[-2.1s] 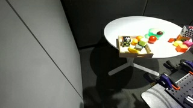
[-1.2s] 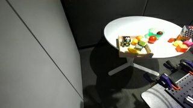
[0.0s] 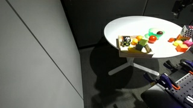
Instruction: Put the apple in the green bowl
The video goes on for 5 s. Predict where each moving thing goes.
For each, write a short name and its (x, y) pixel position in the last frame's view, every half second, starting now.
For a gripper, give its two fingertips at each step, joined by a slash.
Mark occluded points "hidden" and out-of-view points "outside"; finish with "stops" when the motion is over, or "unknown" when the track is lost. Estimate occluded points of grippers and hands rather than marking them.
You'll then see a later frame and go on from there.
gripper: (192, 12)/(177, 18) (188, 20)/(173, 24) (189, 26)/(175, 29) (190, 29)/(175, 31) (187, 30)/(172, 32) (179, 30)/(166, 30) (174, 29)/(162, 27) (175, 29)/(162, 27) (174, 29)/(162, 28) (170, 32)/(159, 29) (167, 35)/(157, 33)

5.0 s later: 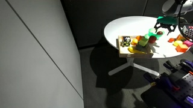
gripper: (167, 35)/(157, 33) (166, 37)/(155, 34) (163, 36)/(154, 33) (162, 36)/(153, 34) (159, 37)/(151, 34) (158, 38)/(150, 35) (158, 38)/(149, 35) (157, 39)/(148, 36) (157, 40)/(148, 37) stops

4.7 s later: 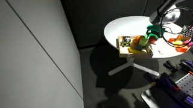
red apple: (153, 39) (152, 39) (153, 38) (154, 36) (155, 34) (157, 31) (159, 30) (160, 29) (158, 30) (156, 31) (156, 31)
gripper: (157, 40)/(148, 37) (156, 40)/(149, 38) (156, 40)/(149, 38) (158, 38)/(150, 36) (159, 34)/(151, 32) (162, 32)/(153, 31) (164, 31)/(156, 30) (164, 31)/(156, 29) (165, 30)/(156, 28) (165, 29)/(156, 27) (163, 27)/(154, 25)

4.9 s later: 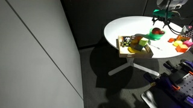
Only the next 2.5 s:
gripper: (163, 28)/(154, 25) (163, 26)/(153, 24) (165, 25)/(154, 24) (166, 24)/(154, 24) (168, 22)/(157, 23) (174, 19)/(162, 19)

